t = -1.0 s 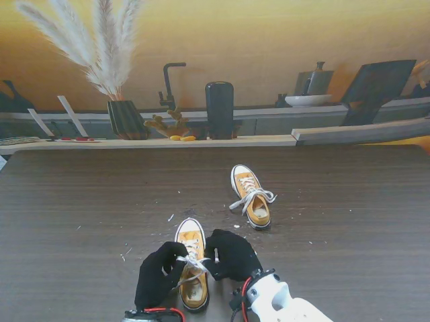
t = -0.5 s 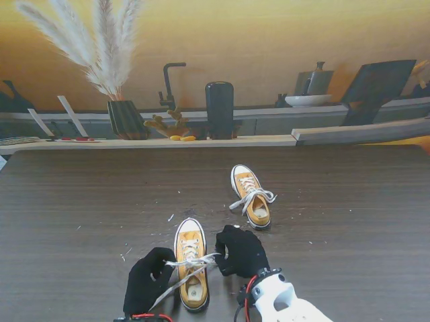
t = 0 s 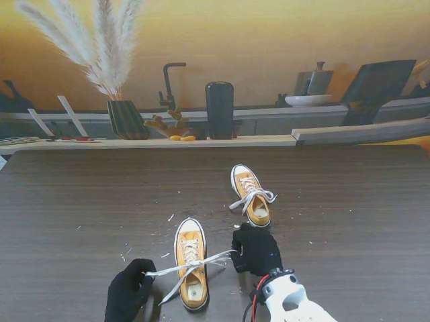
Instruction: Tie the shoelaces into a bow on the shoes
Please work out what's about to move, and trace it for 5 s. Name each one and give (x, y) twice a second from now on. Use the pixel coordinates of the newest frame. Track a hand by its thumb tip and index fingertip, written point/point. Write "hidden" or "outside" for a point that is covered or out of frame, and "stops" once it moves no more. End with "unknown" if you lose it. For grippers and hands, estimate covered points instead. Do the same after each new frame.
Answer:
yellow canvas sneaker with white laces: (192, 264) (192, 264) (192, 264) (192, 264) (192, 264) (191, 264) (190, 263) (187, 258) (183, 236) (190, 204) (198, 186)
left robot hand: (150, 276)/(154, 271) (140, 272)/(138, 255) (152, 277)/(143, 244) (177, 276)/(172, 240) (189, 277)/(190, 242) (189, 278)/(195, 246) (188, 279)/(196, 251) (187, 272)/(197, 247) (182, 244)/(190, 224) (187, 208)/(196, 189) (190, 187)/(197, 169)
right robot hand: (232, 254)/(236, 248) (239, 251)/(238, 242) (245, 256)/(247, 231) (255, 252)/(258, 225) (259, 248)/(263, 225) (260, 248)/(263, 226) (260, 249)/(263, 226) (259, 251)/(258, 228) (256, 252)/(256, 230) (254, 254)/(254, 233) (252, 255)/(252, 234)

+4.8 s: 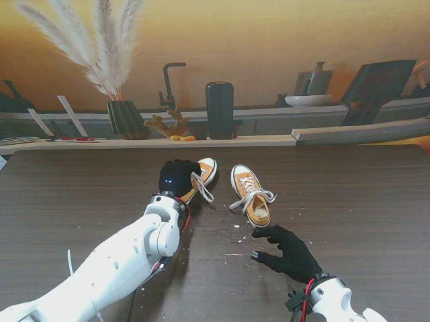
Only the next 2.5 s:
yellow canvas sneaker with white laces: (194, 184) (205, 189) (216, 194) stops
left robot hand: (190, 186)/(200, 168) (191, 189)/(192, 169) (191, 193)/(184, 170) (206, 241)/(200, 209) (198, 258)/(196, 228) (198, 254)/(197, 227)
right robot hand: (253, 255)/(253, 234) (250, 255)/(250, 234) (247, 256)/(248, 234) (255, 254)/(257, 229) (256, 267)/(253, 242) (258, 268)/(255, 242)

